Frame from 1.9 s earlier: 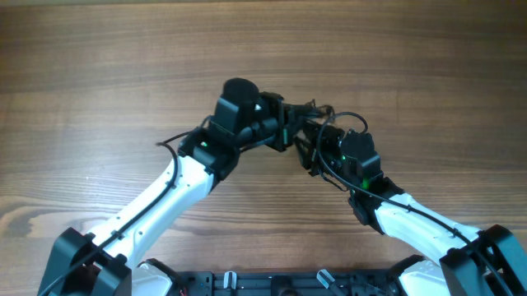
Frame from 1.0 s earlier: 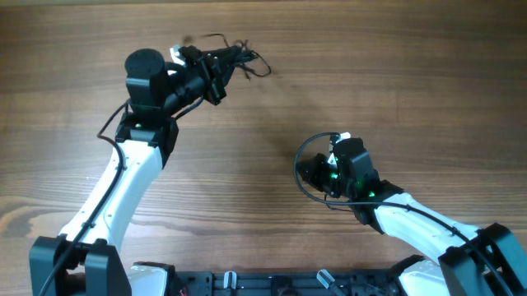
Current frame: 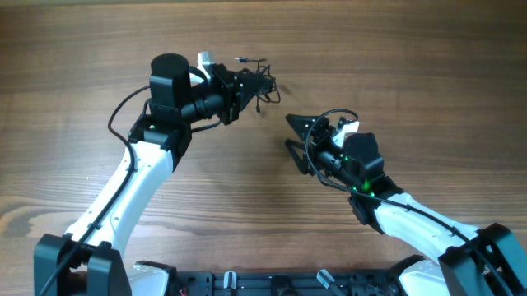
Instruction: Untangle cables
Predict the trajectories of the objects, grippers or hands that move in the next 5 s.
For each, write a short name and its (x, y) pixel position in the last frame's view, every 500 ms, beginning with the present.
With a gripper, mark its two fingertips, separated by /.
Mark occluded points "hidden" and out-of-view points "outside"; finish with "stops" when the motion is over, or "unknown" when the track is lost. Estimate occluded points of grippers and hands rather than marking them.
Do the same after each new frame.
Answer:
thin black cable: (262, 83) (291, 95) (301, 87) (298, 95) (306, 120) (311, 117) (300, 102) (290, 103) (286, 124) (286, 140) (290, 146)
black USB cable A: (260, 83) (288, 95) (296, 86) (294, 94) (303, 119) (308, 116) (294, 95) (278, 98) (274, 121) (275, 134) (282, 134)
black USB cable B: (259, 82) (287, 95) (294, 86) (292, 92) (301, 116) (307, 113) (292, 92) (277, 97) (272, 120) (272, 133) (279, 132)
robot's left gripper: (263, 82)/(263, 81) (283, 99)/(283, 98) (306, 88)/(306, 87) (290, 84)/(290, 83) (306, 111)/(306, 109) (316, 114)/(316, 112) (287, 67)/(286, 66) (285, 101)/(285, 100) (310, 166)/(311, 166) (235, 104)/(236, 103) (256, 108)/(257, 107)
robot's right gripper: (288, 117)/(287, 140) (286, 120)/(289, 142) (273, 154)/(286, 165) (289, 142)/(299, 152) (303, 127)/(306, 148) (302, 126)/(308, 149) (283, 166)/(300, 180) (332, 126)/(343, 127) (337, 143)/(341, 125) (350, 130)/(349, 147) (345, 128)/(350, 132)

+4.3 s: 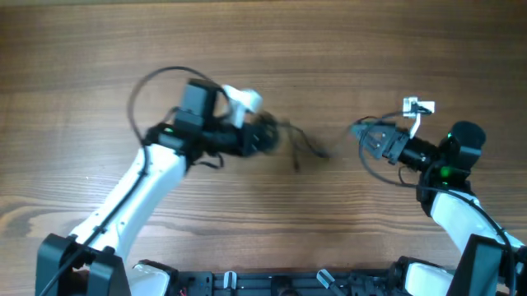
thin black cable: (284, 137) (288, 143) (297, 156) (311, 183) (308, 179) (309, 165) (308, 162) (307, 163) (302, 162) (293, 161) (296, 164)
black USB cable A: (272, 135) (279, 134) (293, 142) (317, 166) (314, 156) (316, 137) (315, 132) (314, 134) (308, 133) (296, 132) (299, 134)
black USB cable B: (268, 133) (276, 132) (291, 140) (314, 165) (311, 155) (312, 134) (311, 129) (310, 131) (303, 130) (291, 129) (297, 130)
robot's left gripper: (272, 141)/(273, 141) (230, 91)/(230, 90) (295, 157)/(295, 157) (319, 186)/(319, 186) (304, 163)/(311, 176) (288, 131)/(311, 128) (292, 127)/(310, 117) (285, 130)/(305, 118) (294, 129)/(299, 126) (281, 118)/(281, 117) (290, 118)/(291, 118)
robot's right gripper: (353, 128)/(358, 126) (344, 132)/(342, 150) (345, 141)/(349, 121) (326, 168)/(322, 144) (318, 155)/(318, 154) (327, 123)/(327, 123) (317, 128)/(317, 128) (317, 128)/(317, 129) (315, 129)/(315, 130) (316, 127)/(325, 128) (315, 126)/(322, 122)

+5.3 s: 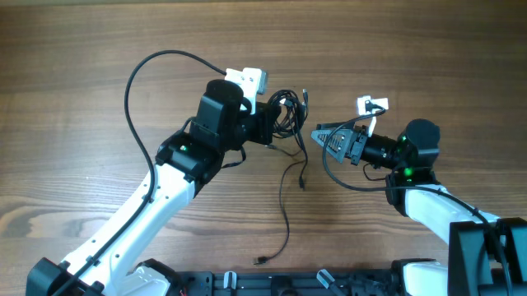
thin black cable: (287, 158) (291, 161) (296, 168) (298, 168) (296, 162) (293, 160) (295, 158) (298, 158) (293, 160) (288, 163) (283, 154)
black USB cable A: (289, 124) (295, 130) (301, 140) (305, 141) (304, 131) (299, 126) (302, 127) (309, 128) (305, 135) (300, 141) (293, 123)
black USB cable B: (287, 119) (291, 125) (297, 135) (300, 136) (299, 125) (295, 121) (299, 123) (307, 124) (301, 131) (294, 137) (284, 119)
robot's left gripper: (279, 108)/(279, 108) (283, 116)/(283, 116) (294, 126)/(294, 126) (292, 131)/(292, 131) (289, 116)/(289, 116) (287, 113)/(287, 113) (293, 118)/(293, 118) (307, 134)/(307, 135) (309, 145)/(310, 146) (293, 141)/(299, 144) (235, 138)/(272, 128)
robot's right gripper: (313, 134)/(318, 128) (308, 126)/(314, 116) (302, 125)/(305, 122) (314, 133)/(316, 129) (312, 143)/(318, 138) (307, 145)/(307, 144) (307, 143)/(307, 143) (309, 134)/(309, 134) (309, 134)/(309, 134) (308, 135)/(317, 135) (336, 120)/(349, 129)

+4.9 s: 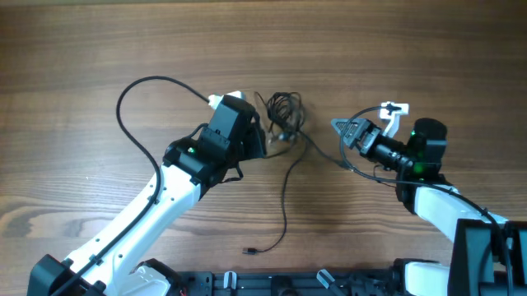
thin black cable: (282, 155) (287, 153) (289, 152) (289, 152) (288, 152) (288, 159) (288, 174) (286, 171) (286, 173) (295, 147) (354, 115)
black USB cable A: (292, 123) (297, 122) (301, 122) (301, 122) (300, 122) (299, 129) (303, 146) (298, 144) (296, 146) (266, 135) (231, 127)
black USB cable B: (283, 119) (286, 119) (288, 119) (288, 119) (288, 120) (288, 128) (292, 146) (288, 143) (287, 146) (252, 130) (207, 112)
robot's left gripper: (242, 138)/(265, 133) (236, 131)/(273, 118) (233, 137)/(265, 115) (231, 142)/(263, 118) (231, 143)/(262, 119) (217, 123)/(240, 96) (244, 118)/(265, 102) (258, 127)/(272, 100) (291, 131)/(297, 120) (229, 102)/(229, 102) (138, 95)/(138, 95)
robot's right gripper: (334, 121)/(347, 131) (338, 117)/(354, 131) (325, 89)/(353, 94) (300, 83)/(318, 84) (295, 101)/(296, 101) (308, 117)/(308, 117) (288, 124)/(288, 124) (283, 120)/(283, 120) (269, 122)/(269, 122) (370, 86)/(371, 86) (506, 121)/(507, 121)

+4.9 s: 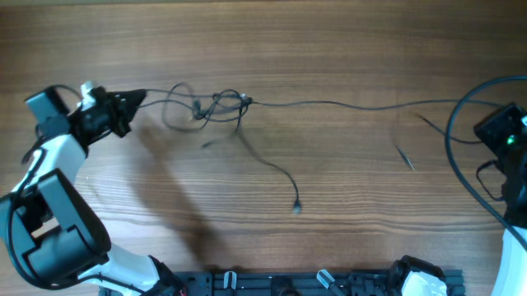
thin black cable: (356, 111) (349, 130) (344, 145) (349, 144) (366, 137) (383, 132) (384, 136) (385, 133) (391, 129) stops
black USB cable A: (226, 125) (247, 135) (264, 144) (262, 142) (238, 136) (213, 132) (216, 132) (220, 130) (226, 127) stops
black USB cable B: (202, 109) (226, 124) (246, 137) (245, 133) (225, 127) (206, 127) (209, 127) (214, 123) (220, 118) stops
robot's left gripper: (147, 93)/(147, 93) (195, 102)/(195, 102) (226, 109)/(226, 109) (238, 119)/(238, 119) (147, 118)/(147, 118) (123, 136)/(123, 136) (127, 149)/(127, 149) (157, 144)/(157, 144) (174, 143)/(174, 143) (176, 149)/(176, 149) (183, 149)/(183, 149)
robot's right gripper: (503, 115)/(503, 116) (433, 109)/(444, 120) (338, 99)/(367, 121) (292, 103)/(292, 104) (415, 85)/(415, 85) (452, 98)/(453, 98) (478, 121)/(479, 123) (378, 113)/(408, 137) (307, 106)/(328, 118) (289, 108)/(313, 114) (270, 132)/(283, 134)

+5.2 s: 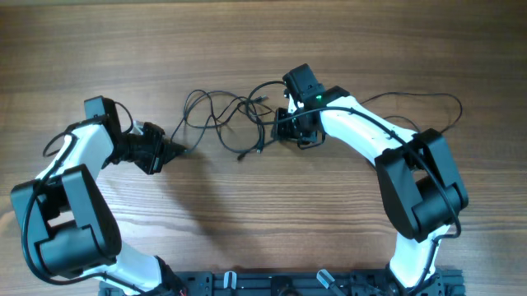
thin black cable: (391, 127) (391, 127) (391, 127) (391, 127) (391, 127) (391, 126) (389, 118) (387, 110) (392, 113) (399, 119) (404, 121)
black USB cable B: (220, 118) (220, 118) (220, 118) (220, 118) (220, 118) (220, 118) (220, 118) (220, 118) (216, 120) (211, 123) (210, 123)
robot's left gripper: (185, 149)/(185, 149) (186, 150)/(186, 149) (186, 150)/(186, 150) (186, 150)/(186, 150) (186, 150)/(186, 150) (186, 150)/(186, 150) (186, 151)/(186, 150) (186, 151)/(186, 151) (184, 152)/(184, 152) (172, 170)/(172, 170) (168, 168)/(168, 168)
robot's right gripper: (273, 134)/(286, 136) (280, 135)/(287, 138) (279, 134)/(284, 137) (278, 133)/(284, 136) (280, 132)/(285, 135) (277, 134)/(281, 136) (276, 132)/(276, 133) (266, 73)/(267, 74) (303, 13)/(303, 13) (347, 25)/(347, 26) (358, 58)/(358, 59)

